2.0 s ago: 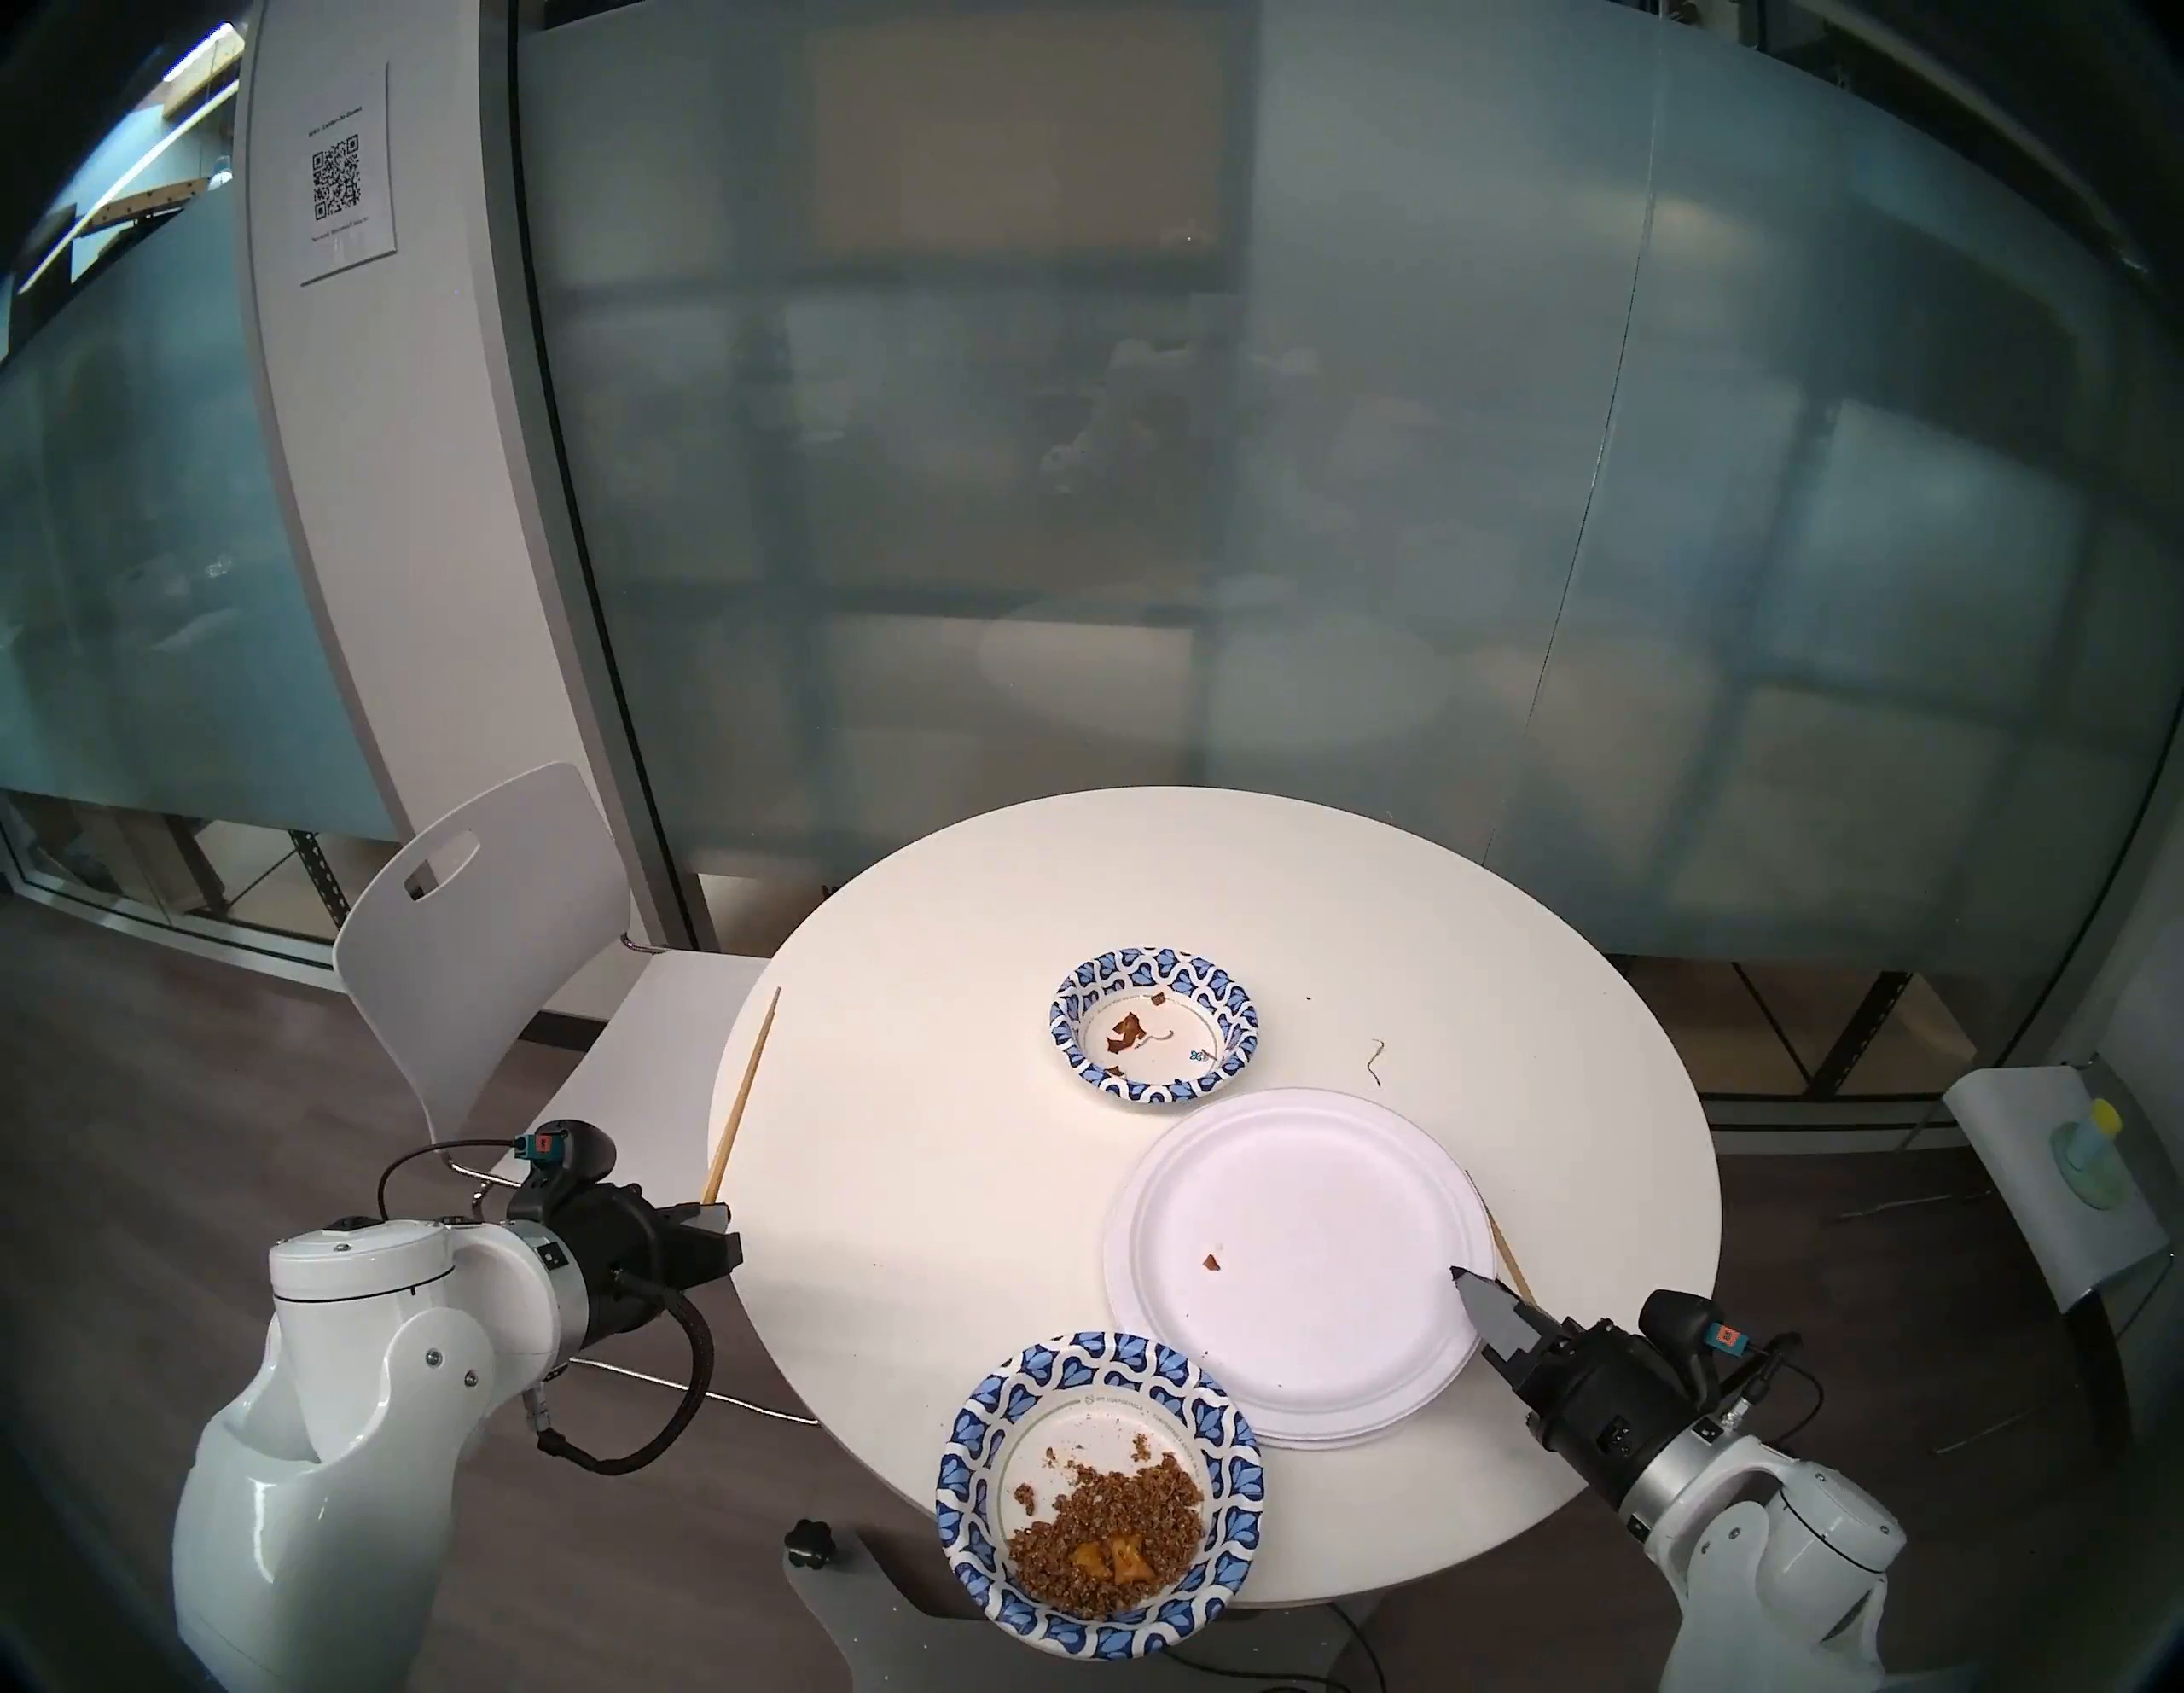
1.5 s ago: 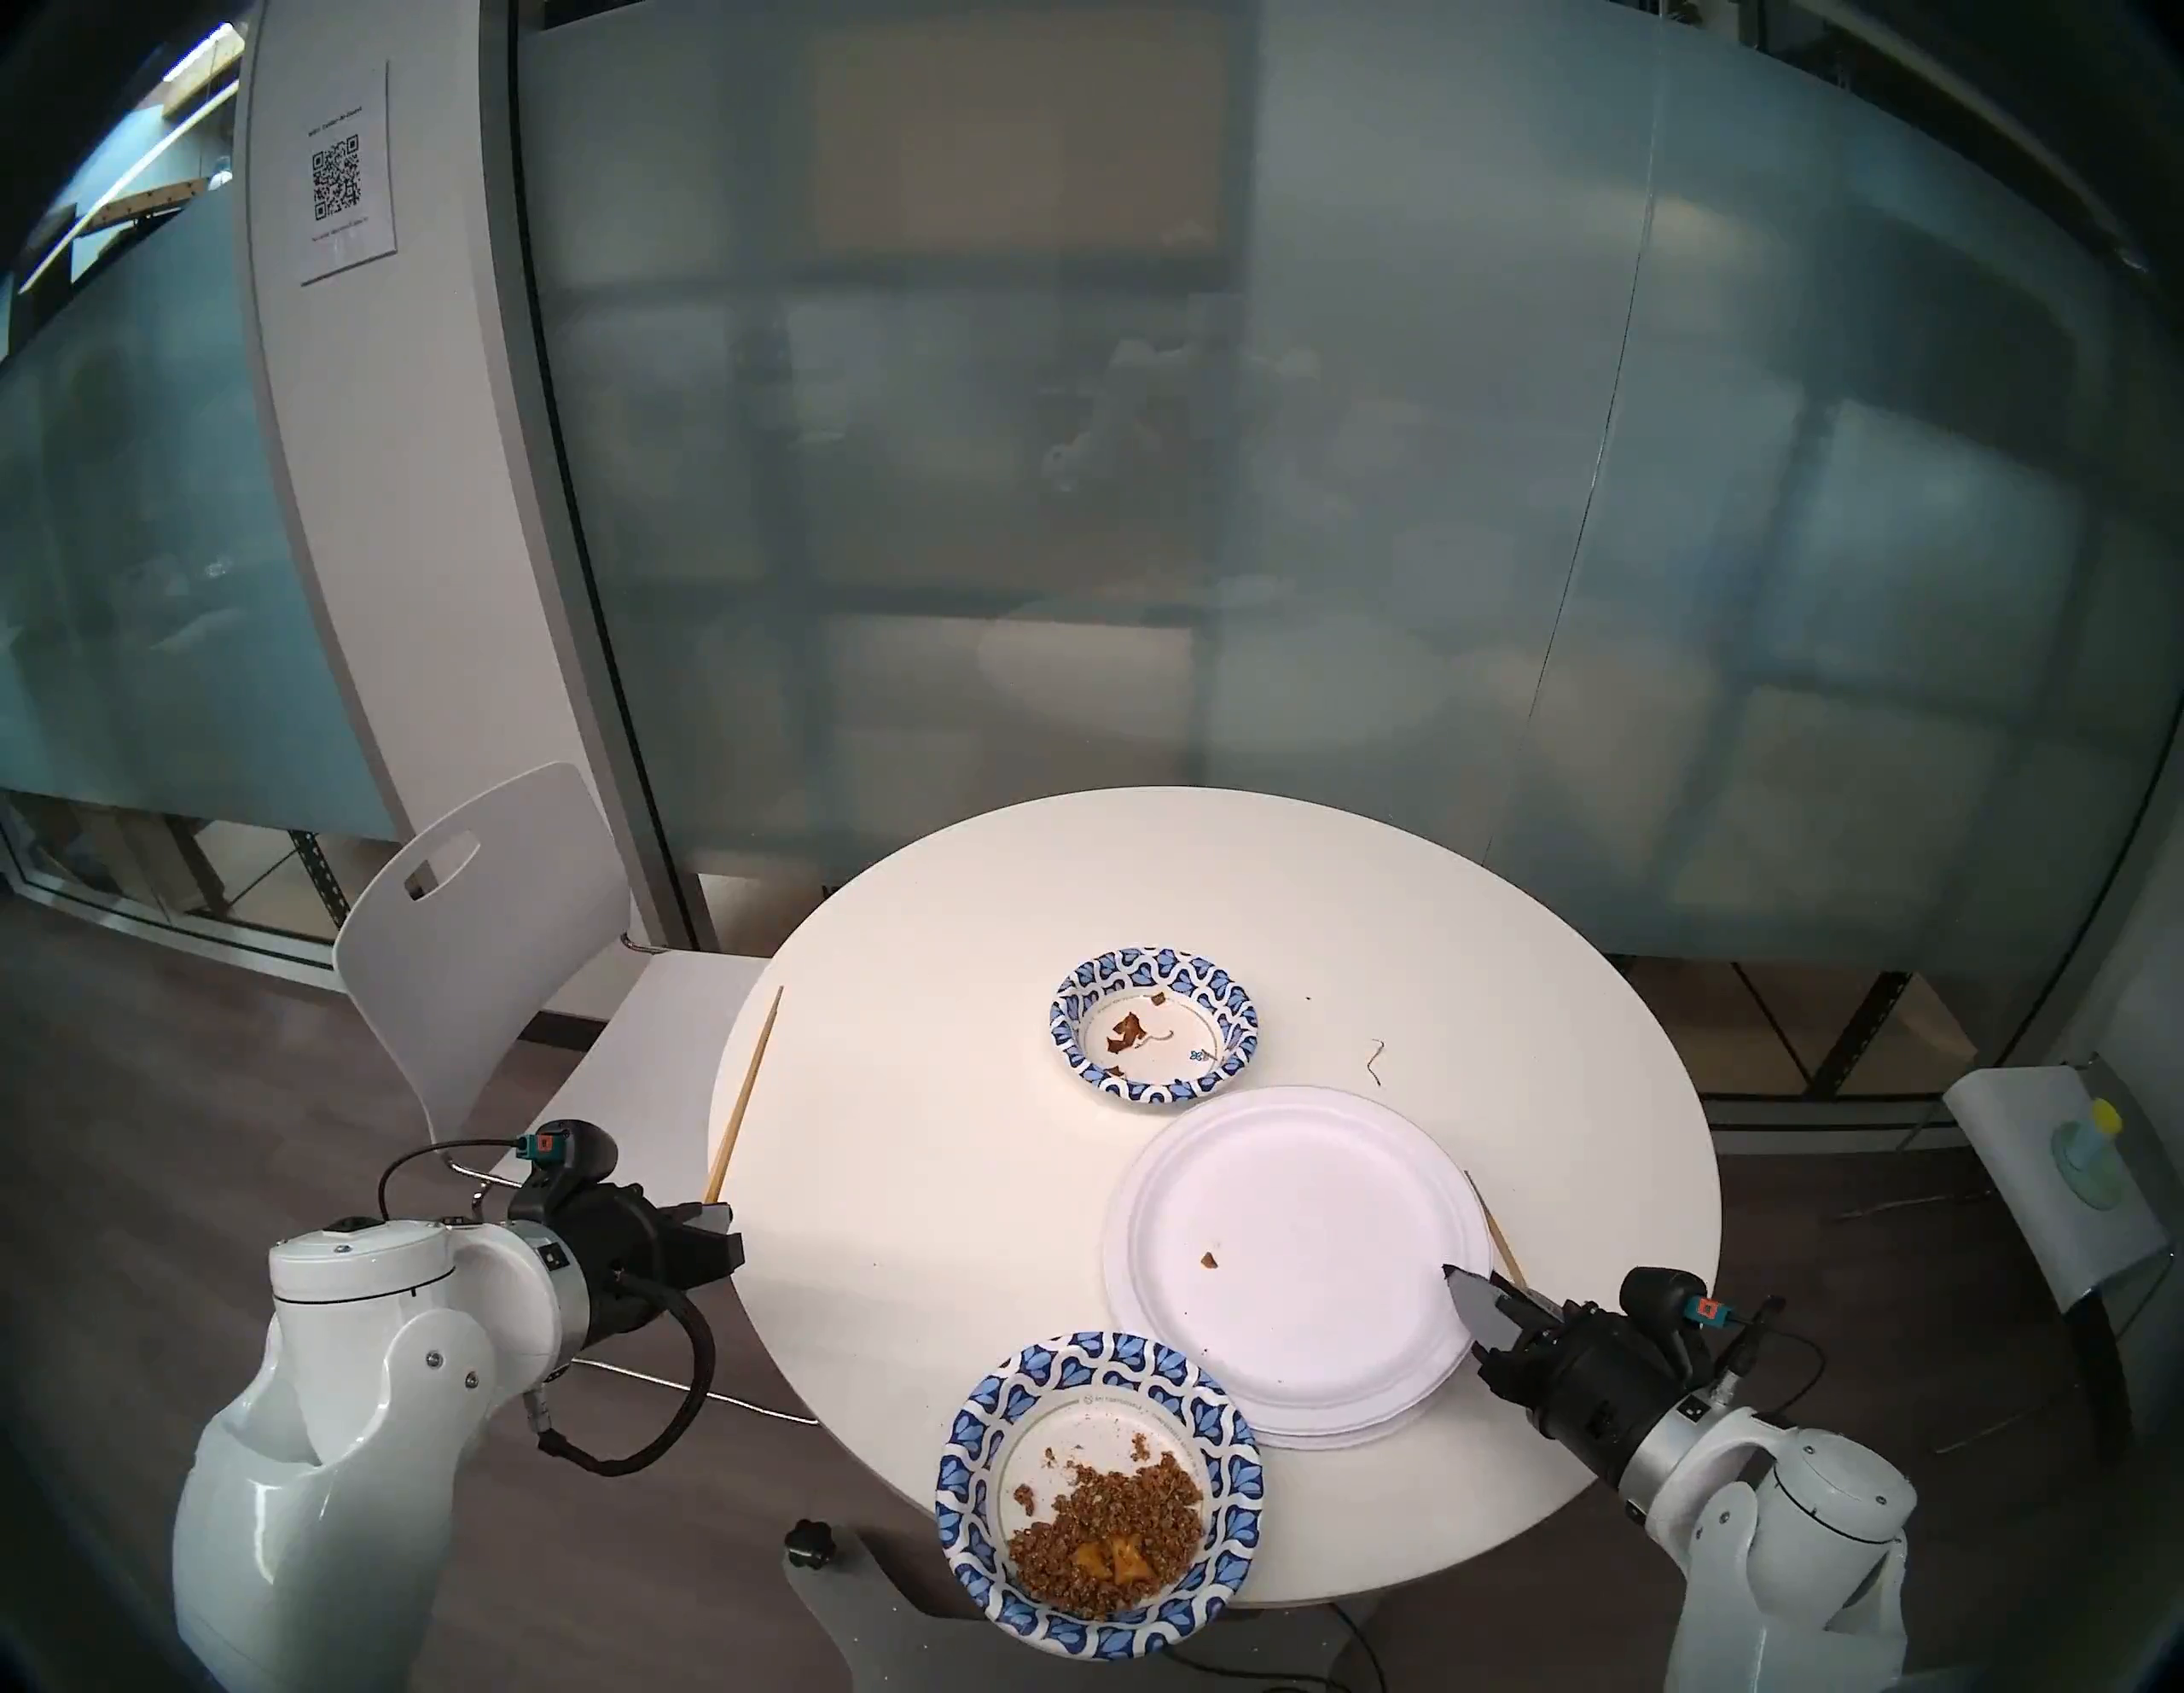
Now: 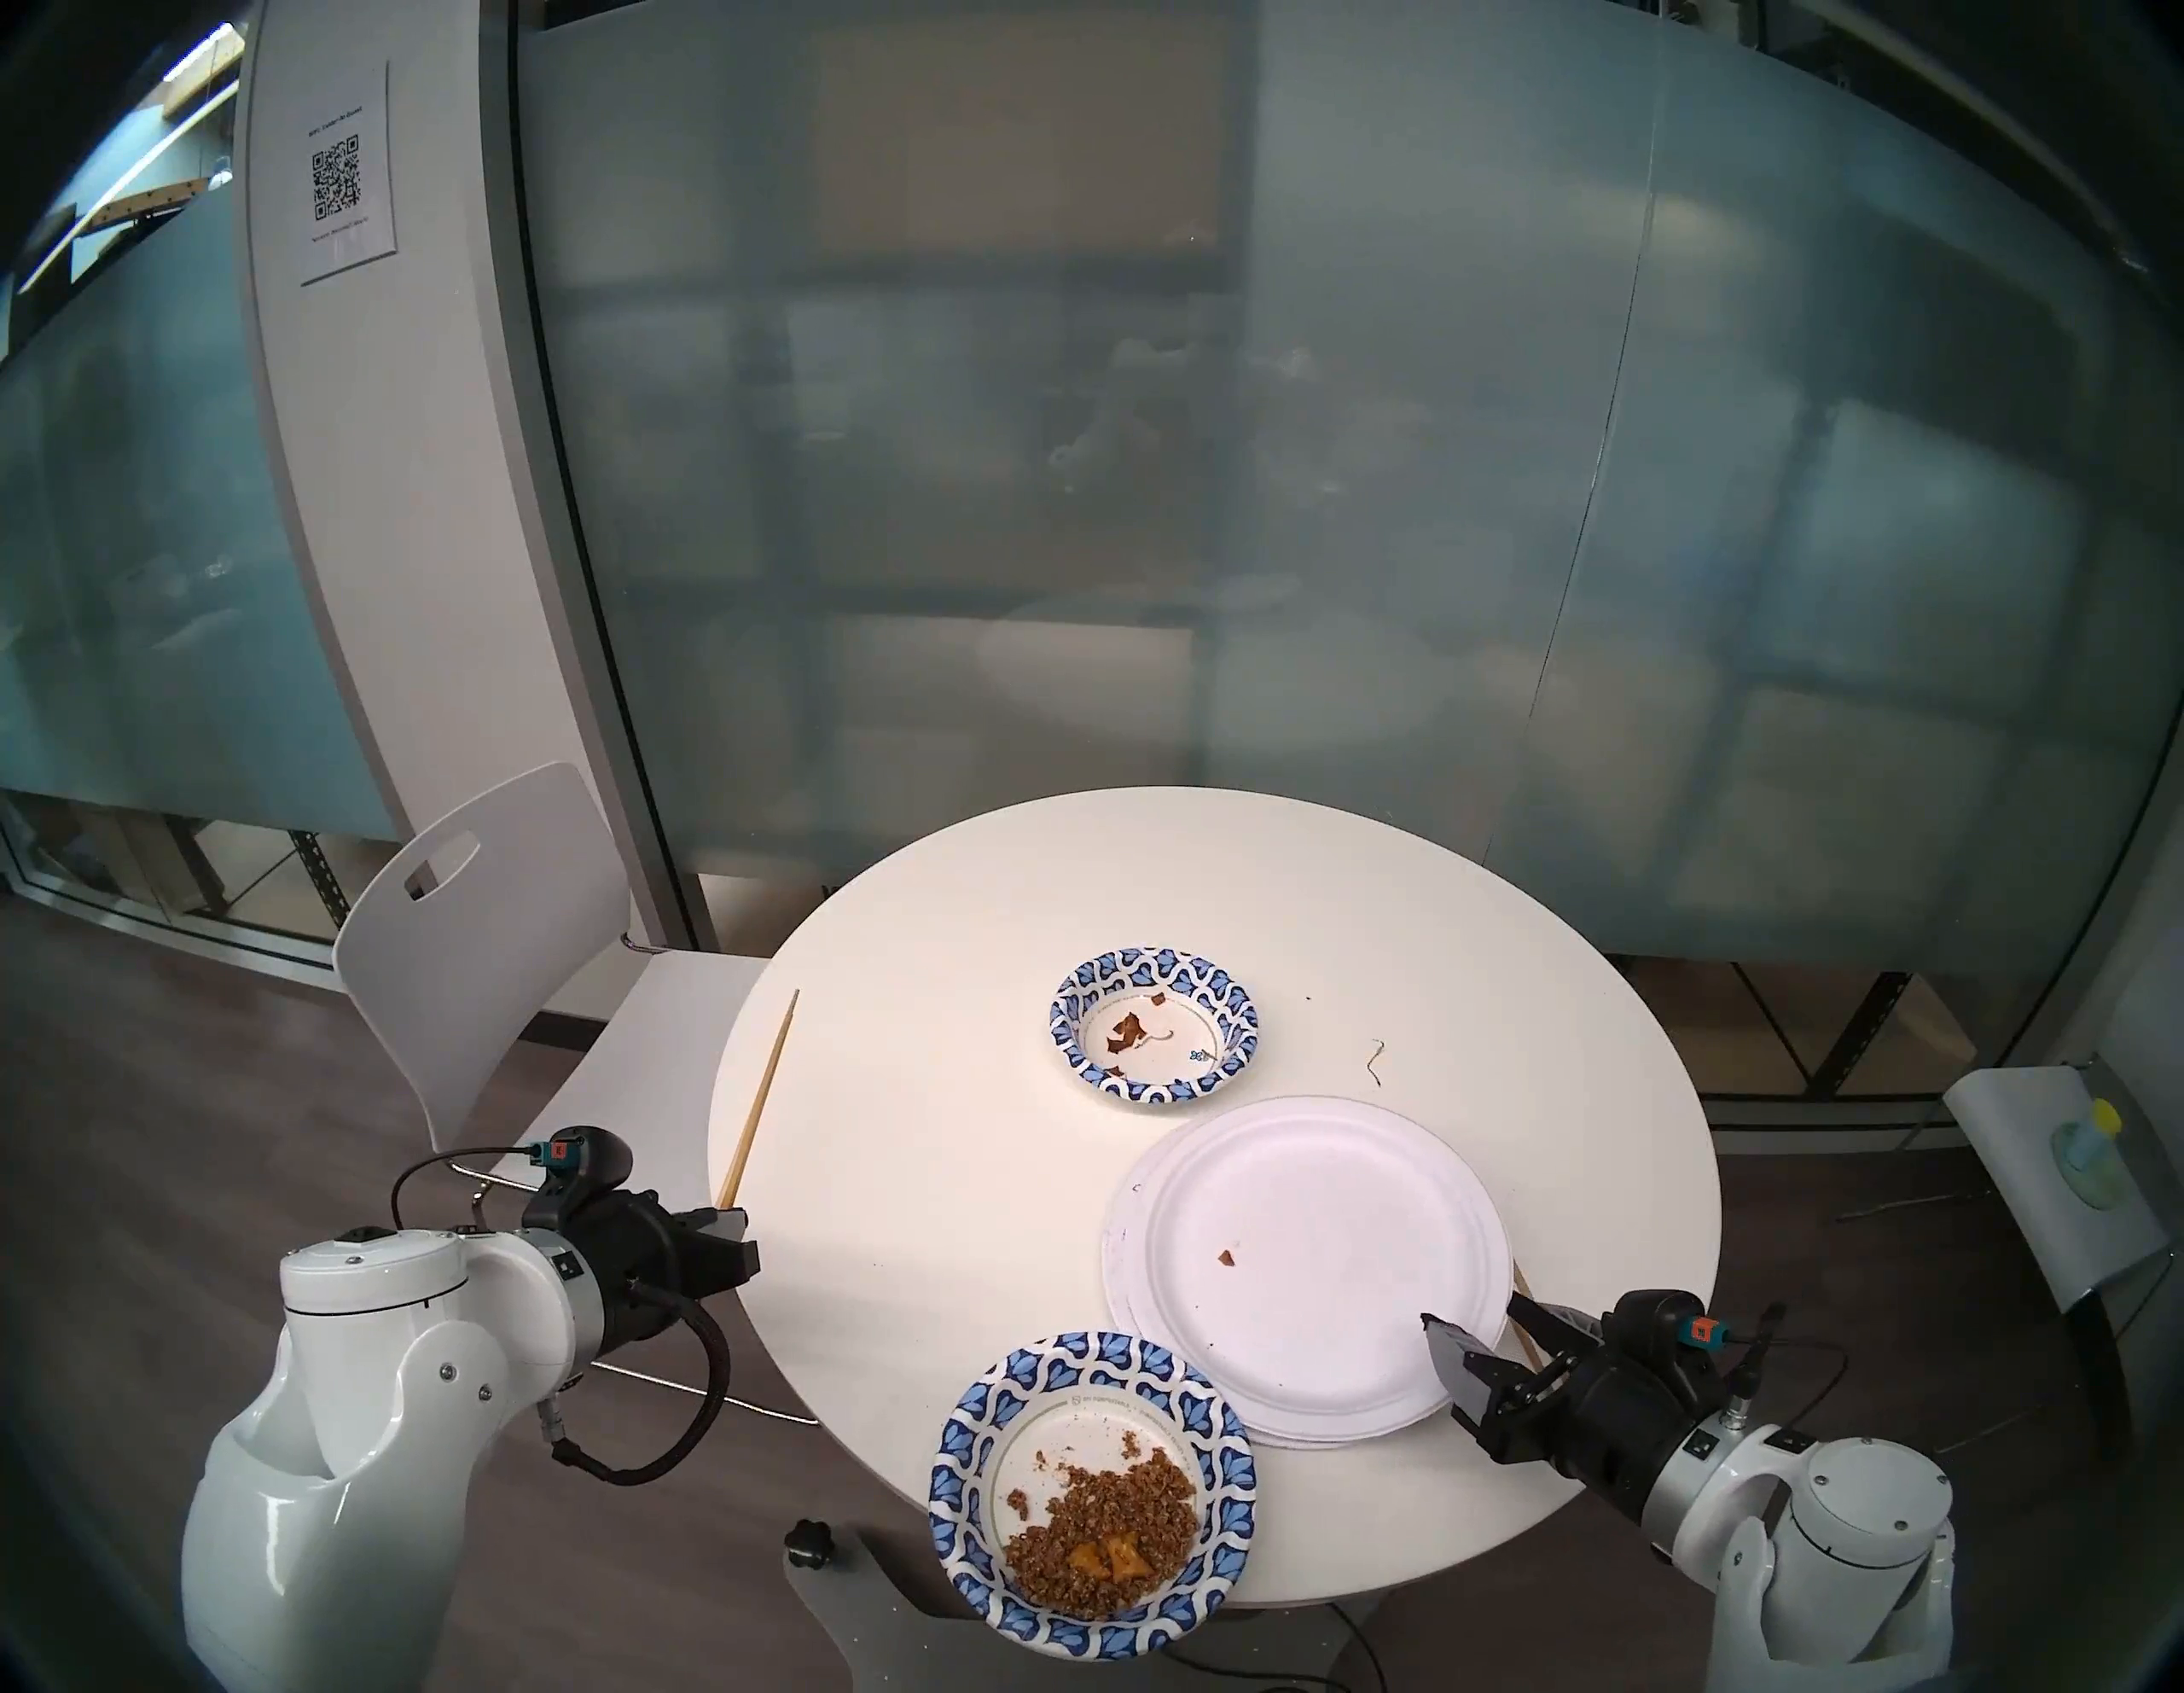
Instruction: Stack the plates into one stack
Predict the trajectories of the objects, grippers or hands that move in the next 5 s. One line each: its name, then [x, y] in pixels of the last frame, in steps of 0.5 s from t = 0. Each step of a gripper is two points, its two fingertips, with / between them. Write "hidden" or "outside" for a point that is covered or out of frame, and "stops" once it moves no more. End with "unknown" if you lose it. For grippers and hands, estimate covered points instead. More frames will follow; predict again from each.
white paper plate: [1310, 1270] [1280, 1256] [1268, 1250] stops
wooden chopstick: [758, 1102] [747, 1097] [744, 1096] [747, 1096] [750, 1096] [762, 1101] [779, 1114] [797, 1127] [824, 1132] [846, 1137] [859, 1140]
robot's left gripper: [735, 1210]/[746, 1210] [726, 1205]/[737, 1205] [722, 1205]/[733, 1204] [725, 1204]/[736, 1203] [727, 1203]/[738, 1202] [744, 1209]/[755, 1208] [740, 1211]/[751, 1211] [771, 1236]/[782, 1235] [799, 1237]/[810, 1236] [822, 1249]/[834, 1249] [836, 1260]/[848, 1260]
robot's right gripper: [1500, 1297]/[1427, 1313] [1455, 1292]/[1384, 1309] [1444, 1287]/[1369, 1317] [1441, 1303]/[1366, 1342] [1444, 1316]/[1366, 1367] [1463, 1287]/[1381, 1345] [1500, 1236]/[1411, 1290] [1495, 1158]/[1405, 1185] [1454, 1097]/[1375, 1109] [1406, 1047]/[1335, 1058] [1412, 1017]/[1339, 1034]

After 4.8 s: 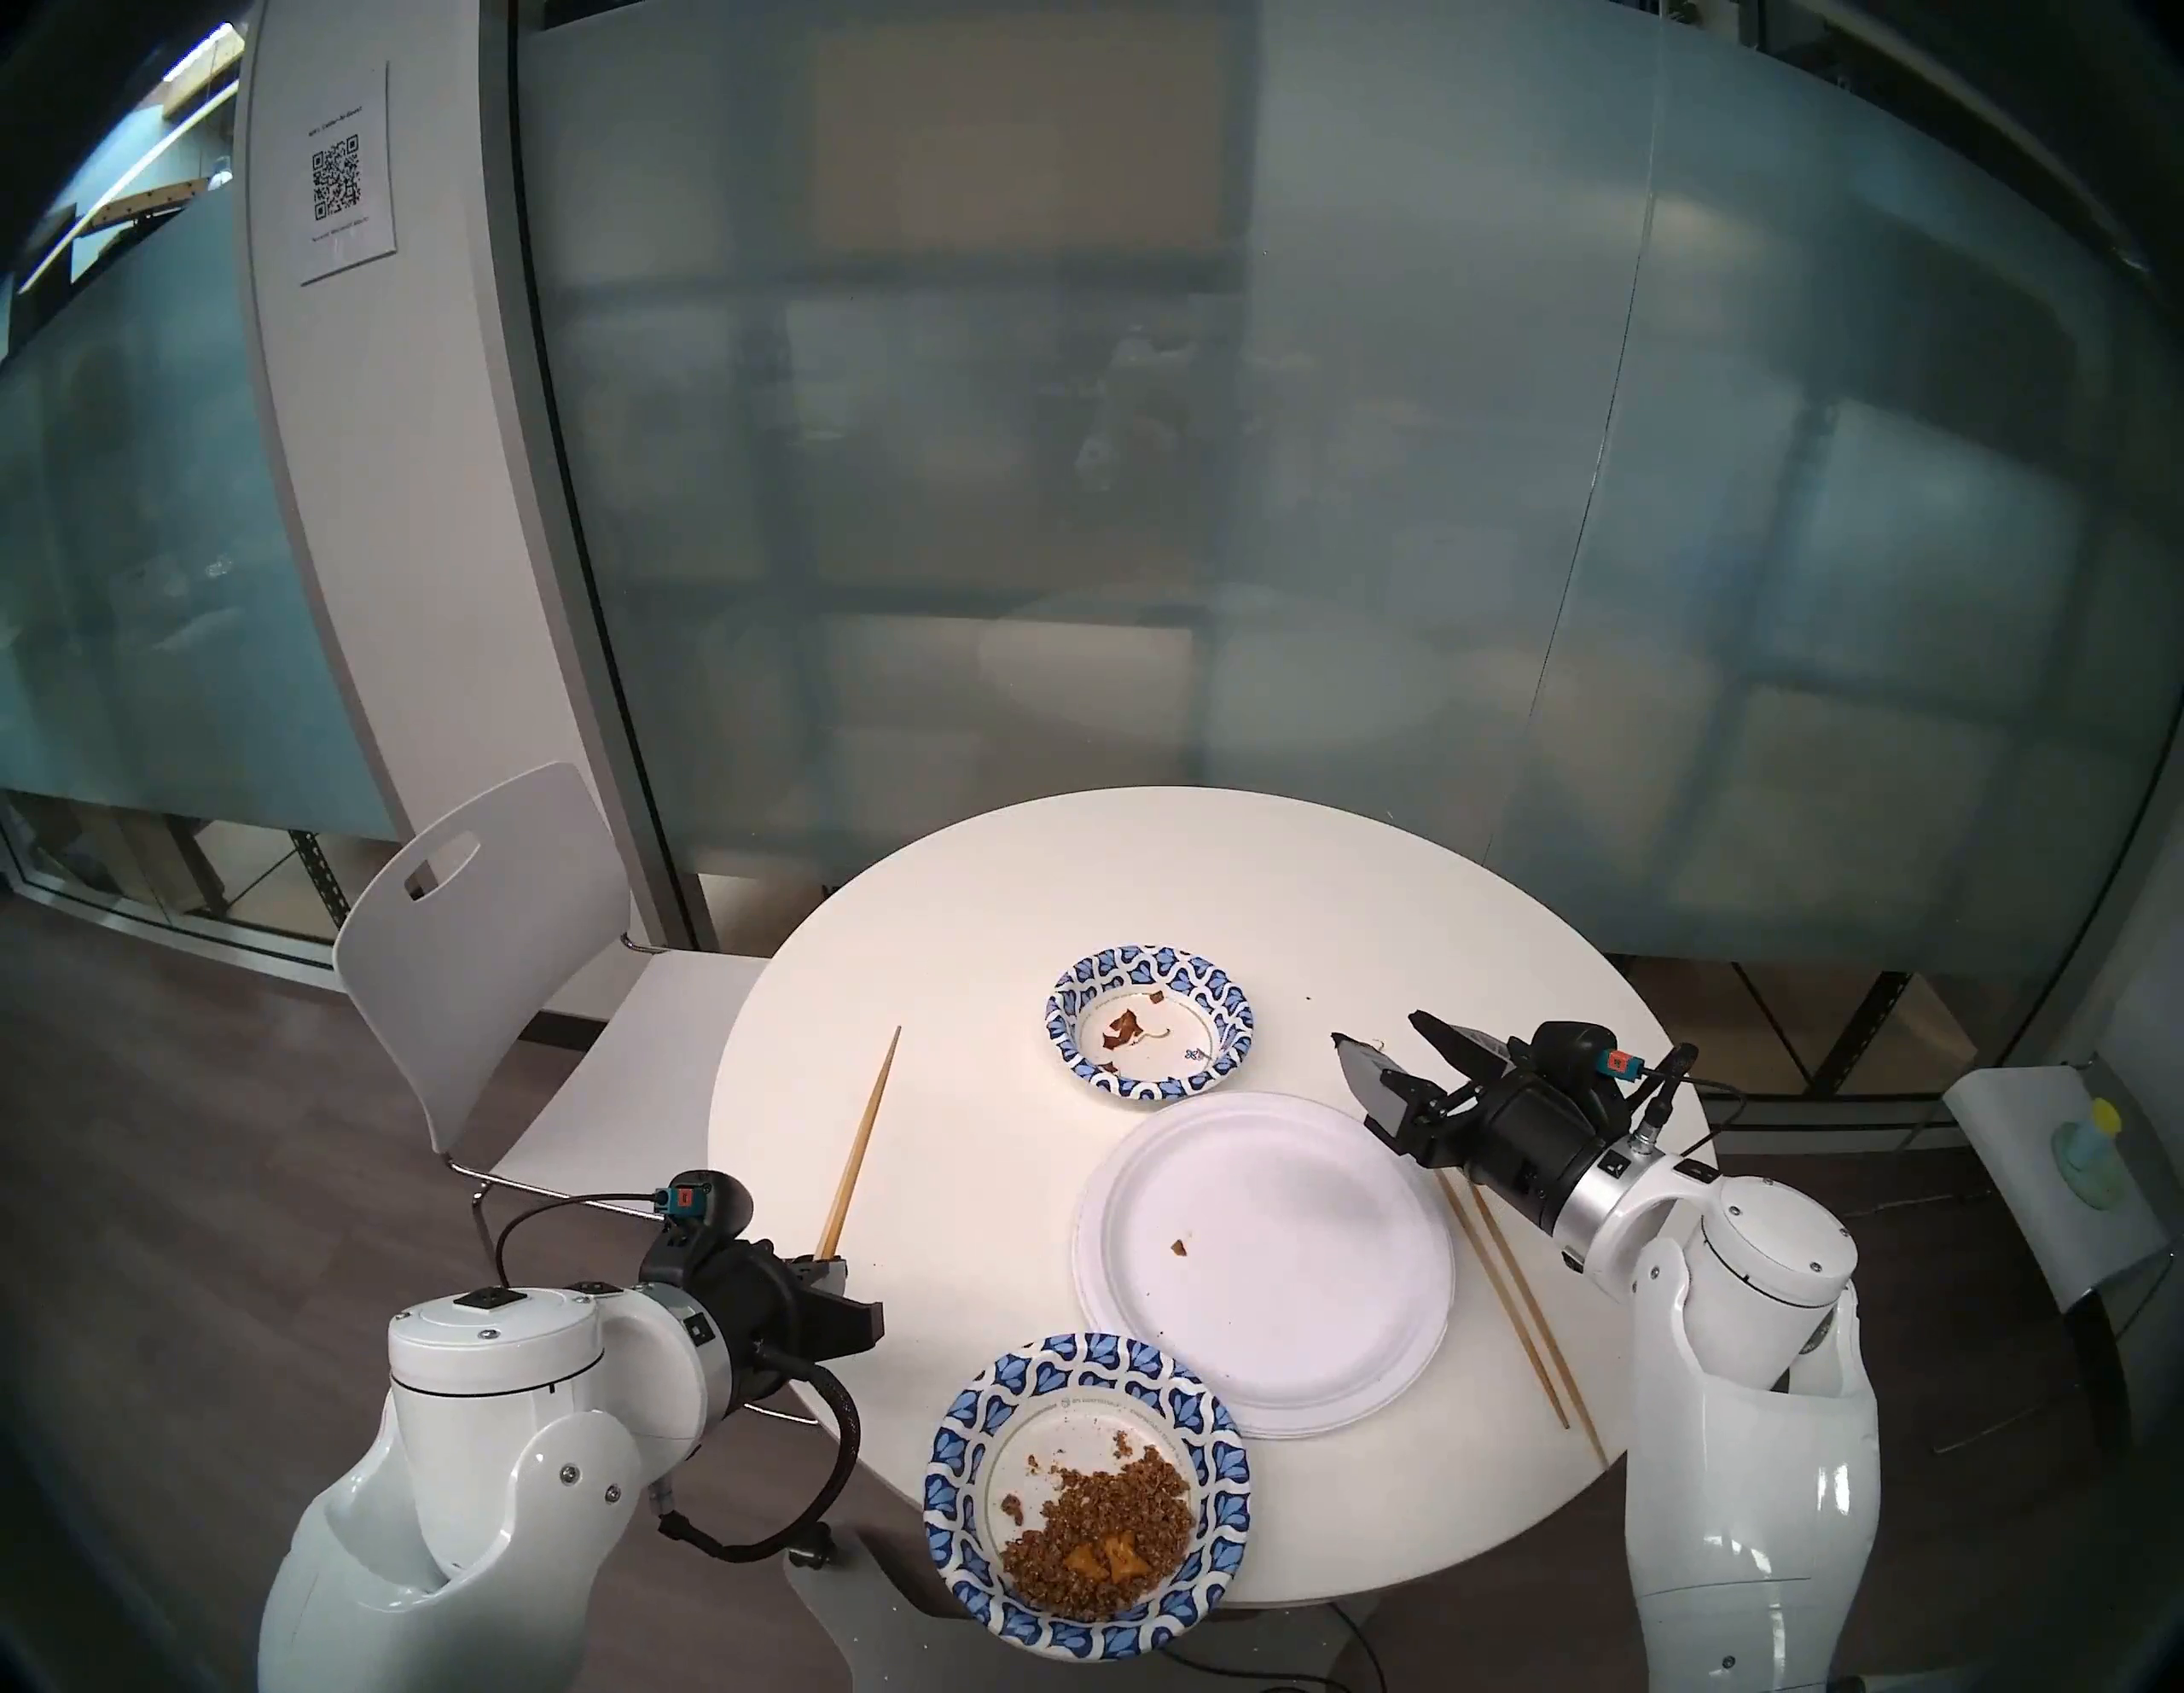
wooden chopstick: [857, 1143] [862, 1135] [839, 1103] [811, 1084] [790, 1076] [766, 1069] [747, 1064] [751, 1060] [751, 1057] [738, 1053] [729, 1050]
robot's left gripper: [833, 1258]/[845, 1258] [841, 1251]/[853, 1251] [827, 1219]/[840, 1219] [776, 1192]/[788, 1191] [777, 1184]/[789, 1184] [742, 1173]/[753, 1172] [728, 1165]/[738, 1163] [739, 1164]/[749, 1163] [731, 1158]/[741, 1157] [721, 1157]/[732, 1155] [712, 1156]/[721, 1155]
robot's right gripper: [1410, 1023]/[1337, 1038] [1419, 1015]/[1348, 1032] [1370, 1024]/[1309, 1037] [1318, 1019]/[1256, 1030] [1314, 1004]/[1249, 1013] [1284, 1014]/[1222, 1017] [1291, 1012]/[1236, 1005] [1279, 1037]/[1228, 1029] [1263, 1050]/[1213, 1042] stops

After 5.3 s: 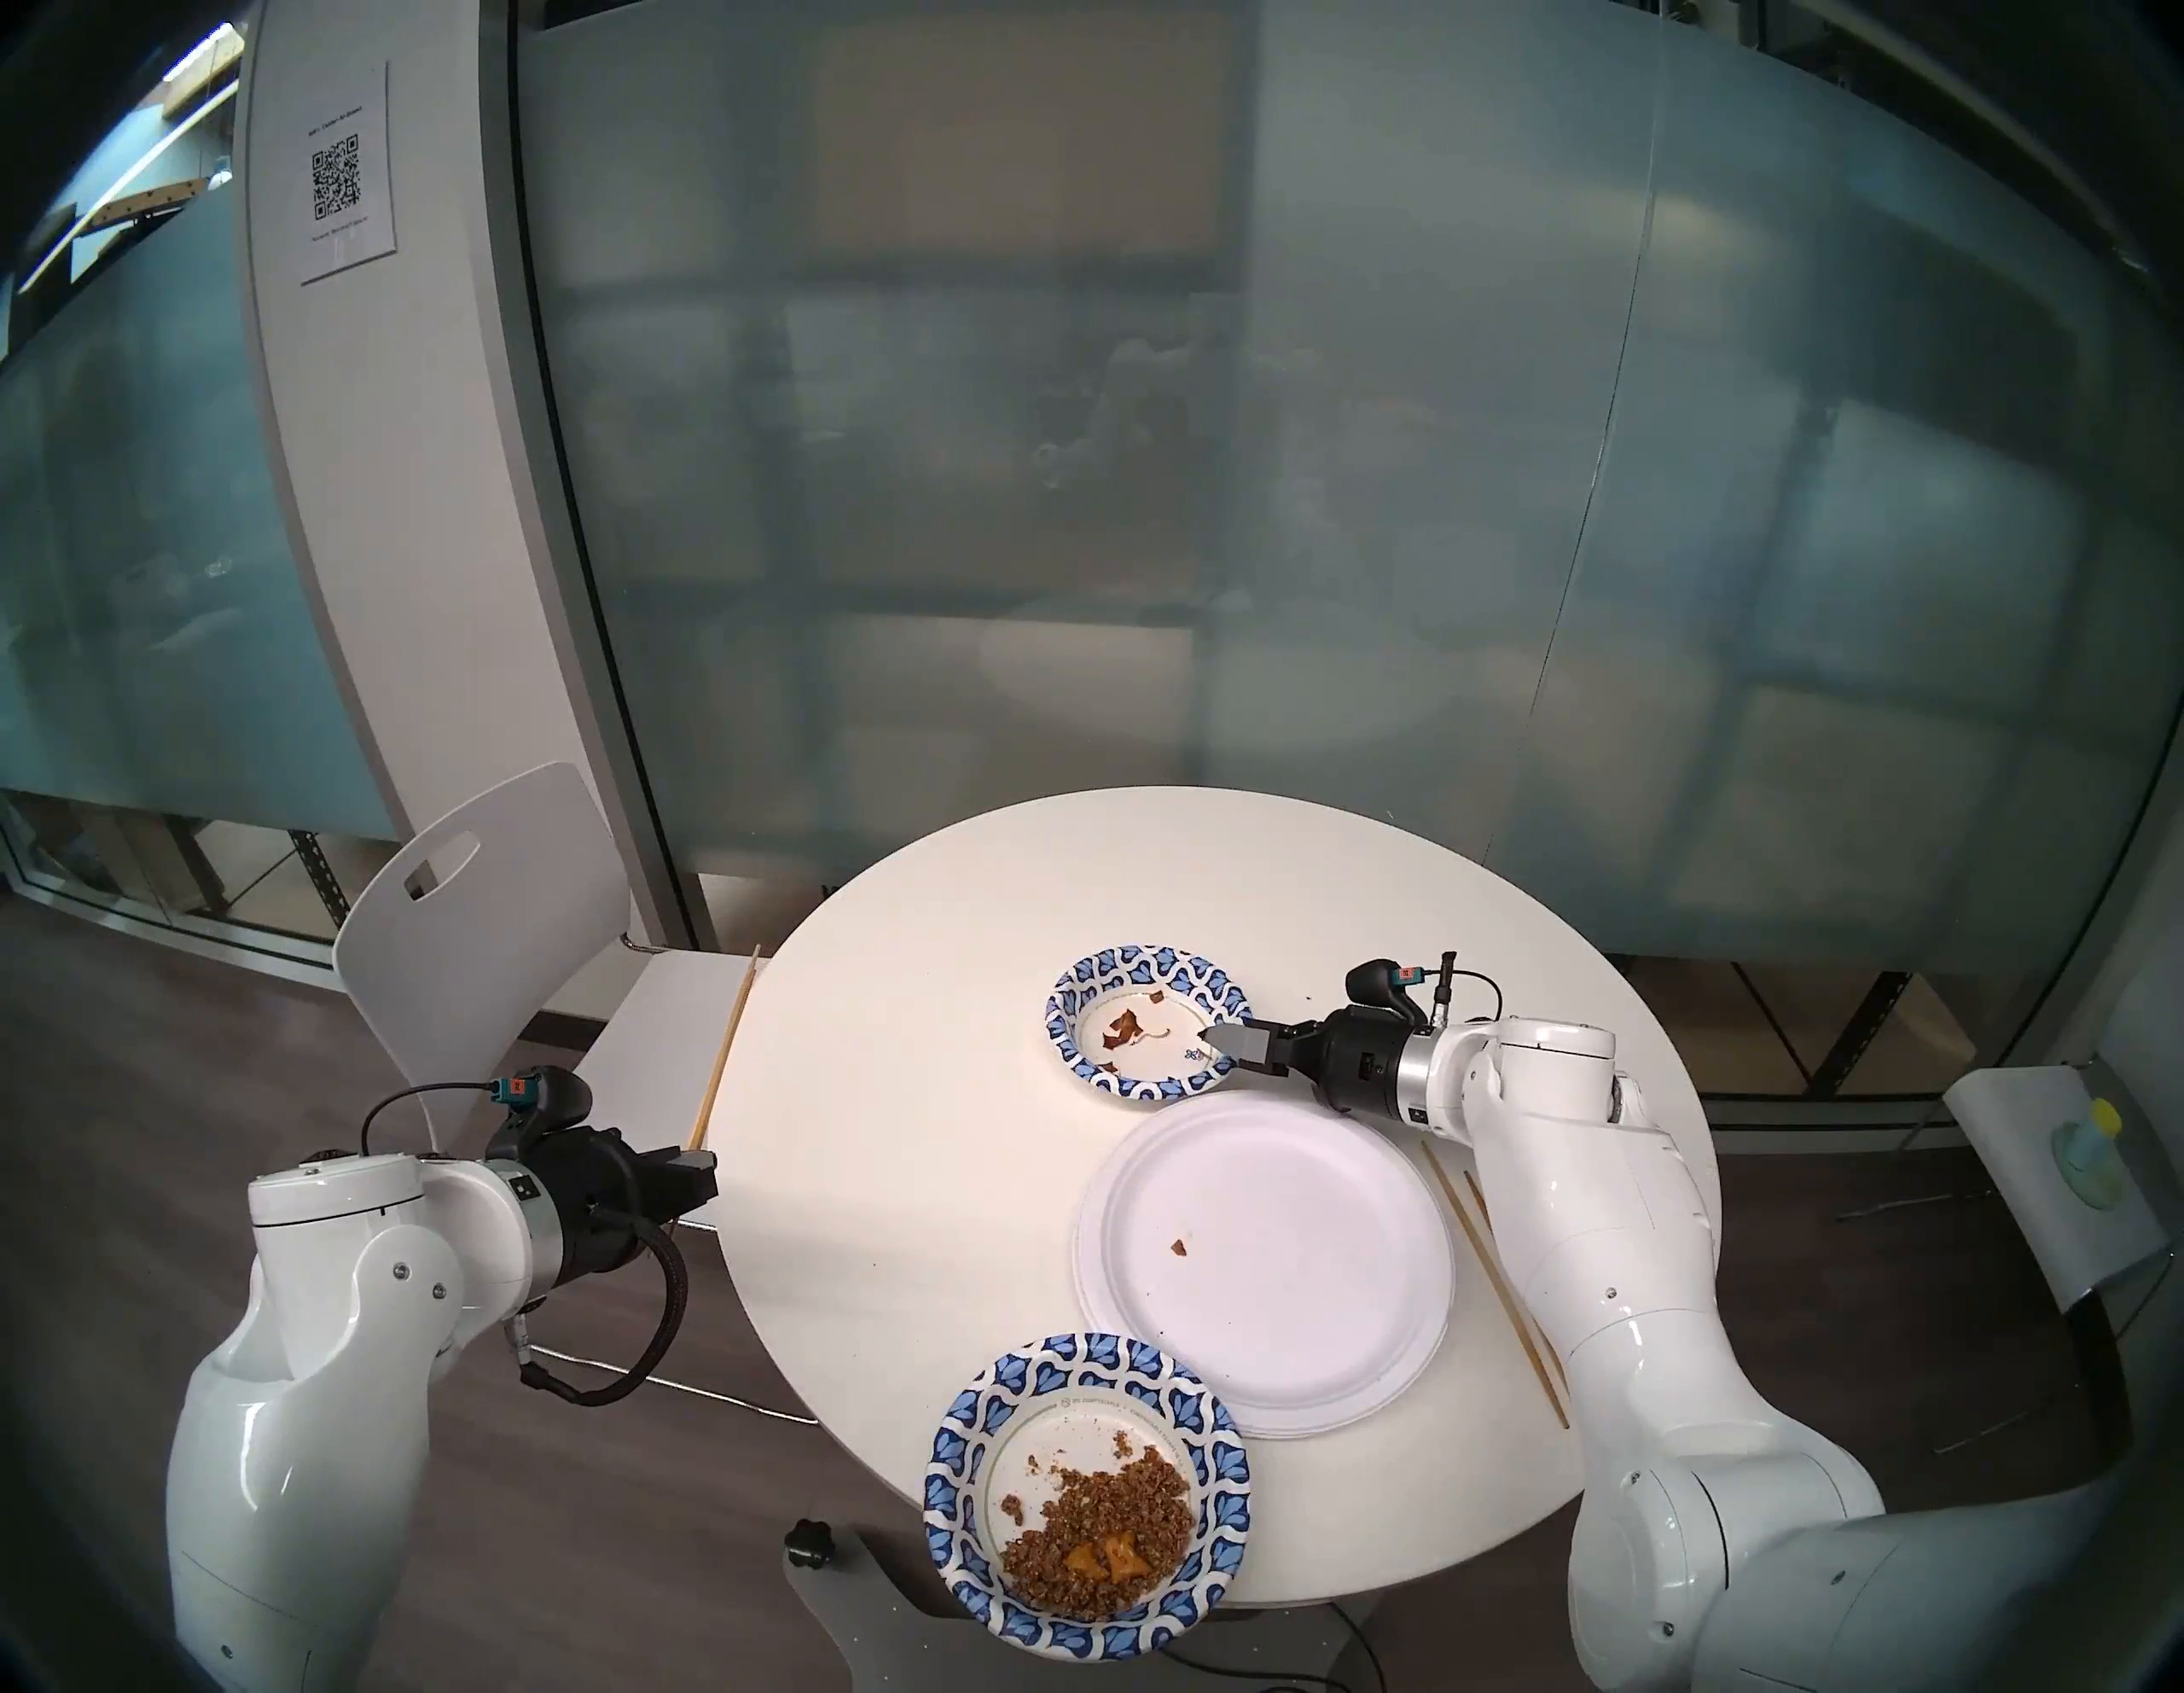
blue patterned bowl with scraps: [1150, 1024] [1150, 1024] [1154, 1021] [1170, 1003] [1197, 970] [1232, 932] [1256, 969] [1287, 1048] [1265, 1097] [1246, 1146] [1247, 1184]
wooden chopstick: [723, 1048] [713, 1051] [712, 1051] [721, 1049] [734, 1048] [758, 1055] [805, 1075] [819, 1085] [806, 1087] stops
robot's left gripper: [706, 1155]/[716, 1153] [693, 1155]/[703, 1153] [690, 1155]/[699, 1153] [693, 1152]/[702, 1151] [711, 1153]/[721, 1152] [736, 1158]/[746, 1157] [777, 1179]/[787, 1179] [793, 1192]/[803, 1192] [784, 1197]/[794, 1197] stops
robot's right gripper: [1252, 1039]/[1202, 1031] [1244, 1038]/[1195, 1030] [1240, 1036]/[1195, 1029] [1235, 1007]/[1232, 1006] [1281, 984]/[1278, 983] [1307, 950]/[1306, 949] [1336, 982]/[1335, 980] [1373, 1062]/[1371, 1061] [1367, 1103]/[1366, 1102] [1335, 1153]/[1333, 1152] [1342, 1179]/[1340, 1178]

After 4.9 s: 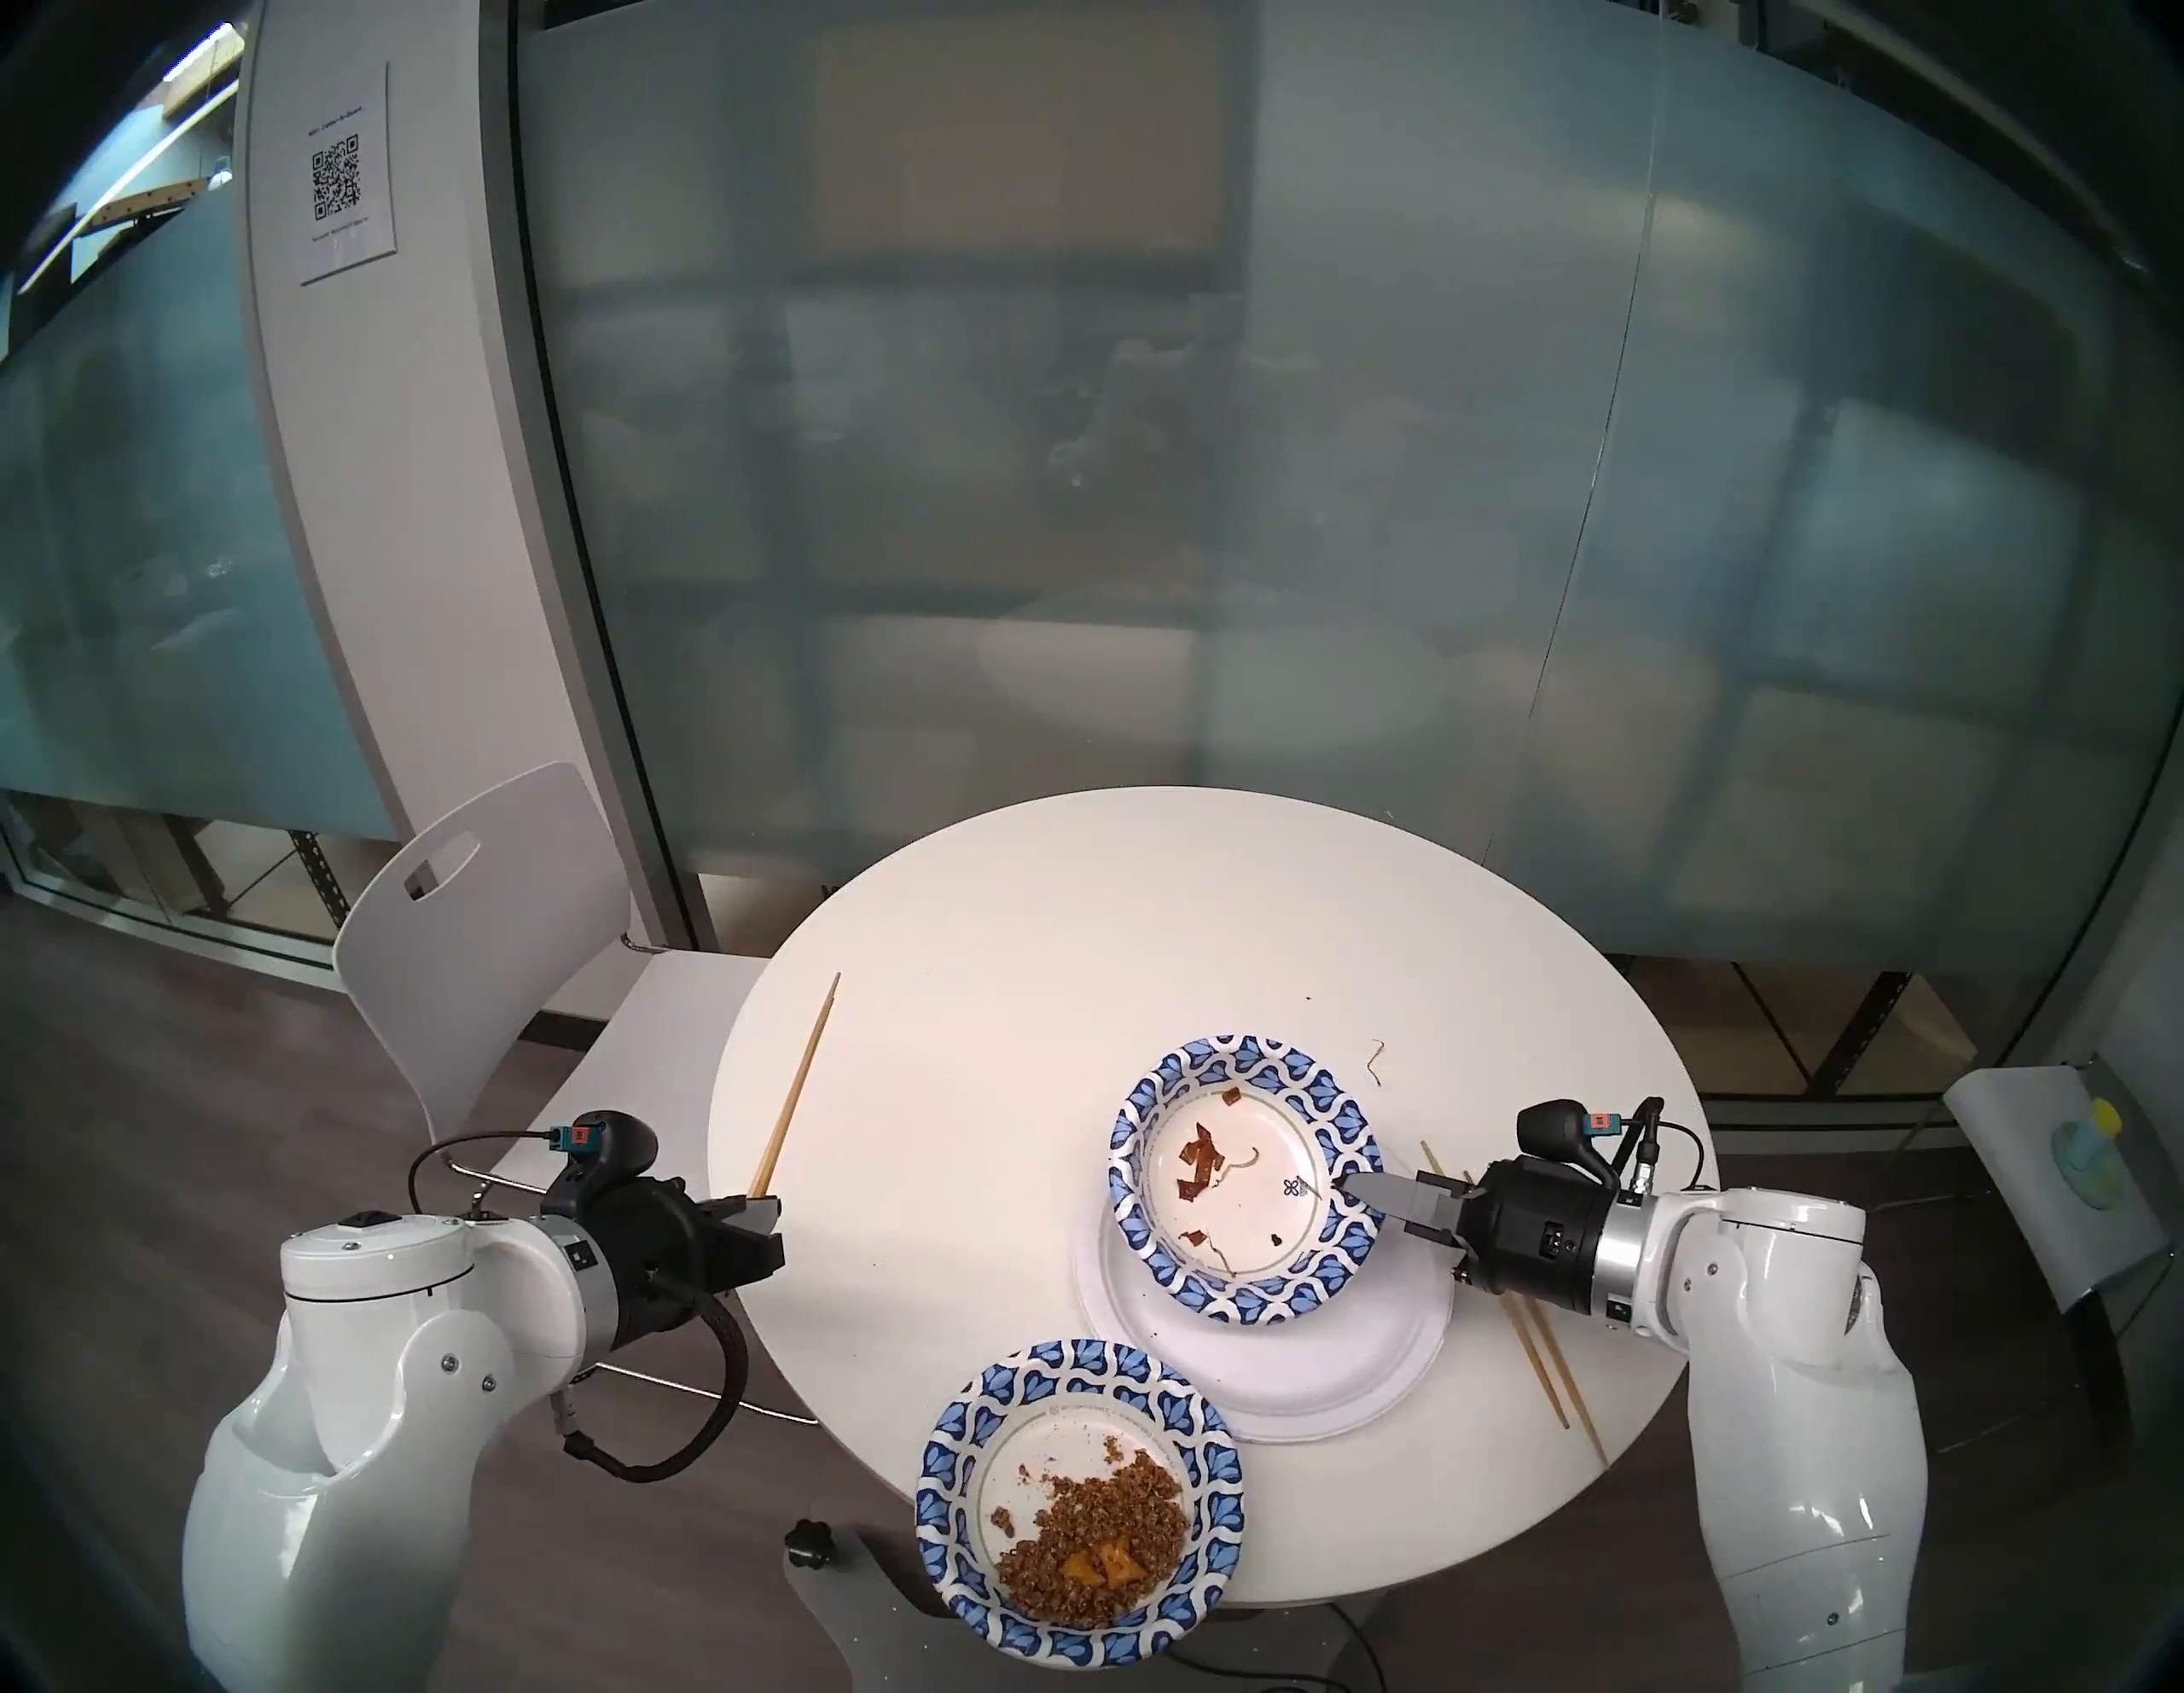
blue patterned bowl with scraps: [1246, 1181] [1252, 1195] [1263, 1215] [1273, 1236] stops
wooden chopstick: [795, 1089] [785, 1089] [778, 1096] [778, 1099] [785, 1094] [792, 1090] [816, 1093] [832, 1097] [836, 1098] [843, 1102] [856, 1112]
robot's left gripper: [770, 1199]/[780, 1198] [761, 1200]/[771, 1199] [753, 1208]/[763, 1208] [753, 1211]/[763, 1210] [761, 1205]/[771, 1205] [767, 1203]/[776, 1203] [787, 1206]/[797, 1206] [801, 1206]/[812, 1207] [803, 1205]/[813, 1205] [812, 1212]/[823, 1212] [826, 1227]/[836, 1228]
robot's right gripper: [1341, 1178]/[1339, 1178] [1345, 1190]/[1343, 1190] [1357, 1204]/[1356, 1204] [1369, 1206]/[1357, 1204] [1393, 1190]/[1366, 1184] [1429, 1166]/[1382, 1156] [1474, 1135]/[1421, 1133] [1483, 1166]/[1423, 1171] [1435, 1275]/[1375, 1282] [1376, 1390]/[1314, 1399] [1340, 1430]/[1278, 1443]

